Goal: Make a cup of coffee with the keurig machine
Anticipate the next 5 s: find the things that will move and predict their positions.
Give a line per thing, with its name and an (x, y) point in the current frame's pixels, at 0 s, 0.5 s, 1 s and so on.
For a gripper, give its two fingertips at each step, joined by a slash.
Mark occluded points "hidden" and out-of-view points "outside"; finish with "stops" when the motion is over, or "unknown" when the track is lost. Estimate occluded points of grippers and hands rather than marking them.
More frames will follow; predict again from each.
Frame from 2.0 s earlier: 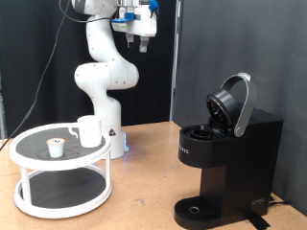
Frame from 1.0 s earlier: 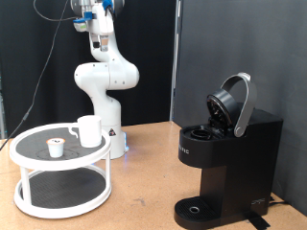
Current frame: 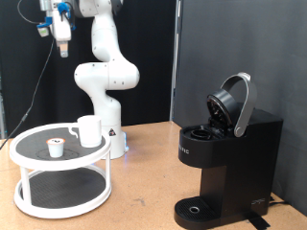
white coffee pod with orange rim: (56, 148) (56, 148) (56, 148) (56, 148) (56, 148) (56, 148) (56, 148) (55, 148) (55, 148) (54, 137) (61, 122)
gripper: (61, 54)/(63, 57) (58, 58)/(60, 61) (57, 84)/(57, 90) (54, 110)/(54, 117) (51, 124)/(51, 132) (53, 133)/(53, 141) (53, 136)/(55, 145) (53, 138)/(55, 147) (53, 140)/(53, 145) (52, 134)/(52, 139) (50, 117)/(50, 122)

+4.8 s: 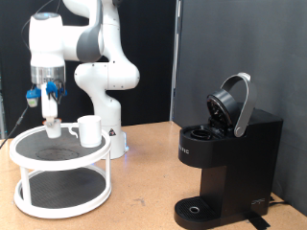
white coffee pod with orange rim: (53, 128) (73, 113) (95, 98) (122, 88) (143, 83) (159, 82) (172, 88) (182, 98) (193, 108) (197, 120) (199, 129)
gripper: (50, 121)/(50, 125) (61, 113)/(62, 116) (89, 94)/(90, 95) (113, 85)/(114, 86) (130, 81)/(131, 82) (148, 79)/(150, 80) (172, 84)/(177, 86) (180, 88)/(185, 90) (186, 102)/(191, 106) (190, 117)/(196, 121) (191, 124)/(196, 128)

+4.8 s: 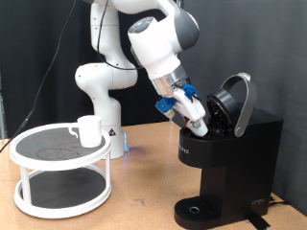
white coffee pod with orange rim: (198, 127) (199, 131) (201, 134) stops
gripper: (190, 122)/(196, 126) (191, 125)/(197, 129) (190, 121)/(201, 128) (189, 108)/(200, 114) (198, 88)/(209, 91) (205, 62)/(216, 62) (226, 50)/(237, 47) (244, 53)/(258, 52) (259, 61)/(276, 60) (263, 63)/(278, 63) (259, 65)/(263, 65)

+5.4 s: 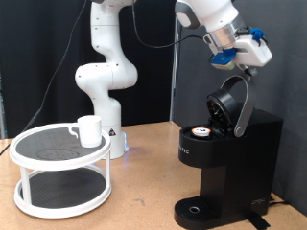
black coffee machine lid with silver handle: (230, 105) (229, 105) (221, 106) (216, 114) (212, 121) (212, 123) (211, 124) stops
gripper: (251, 74)/(251, 74) (244, 75)/(244, 75) (228, 76)/(228, 76) (207, 90)/(207, 90) (201, 112)/(201, 112) (200, 127)/(200, 127) (198, 129)/(198, 129) (195, 146)/(195, 146) (195, 146)/(195, 146) (197, 142)/(197, 142) (193, 139)/(193, 139)

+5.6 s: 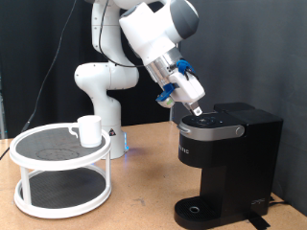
gripper: (197, 114)/(197, 114) (183, 113)/(183, 113) (160, 107)/(160, 107) (151, 99)/(151, 99) (127, 93)/(127, 93) (123, 91)/(123, 91) (106, 84)/(106, 84) (91, 91)/(91, 91) (86, 87)/(86, 87) (73, 82)/(73, 82) (68, 87)/(68, 87)

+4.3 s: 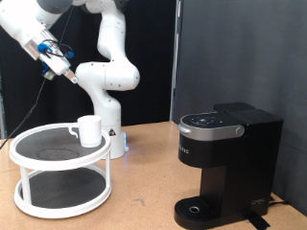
white mug: (89, 131) (89, 131) (89, 131) (89, 131) (89, 131) (89, 131) (88, 129) (88, 125) (88, 111) (97, 112) (115, 117)
gripper: (77, 83)/(77, 83) (70, 83)/(70, 83) (68, 99)/(67, 100) (71, 117)/(70, 122) (73, 123)/(73, 129) (74, 125)/(73, 128) (73, 127)/(73, 127) (73, 123)/(73, 123) (72, 109)/(72, 109) (82, 109)/(82, 109) (104, 115)/(104, 115)

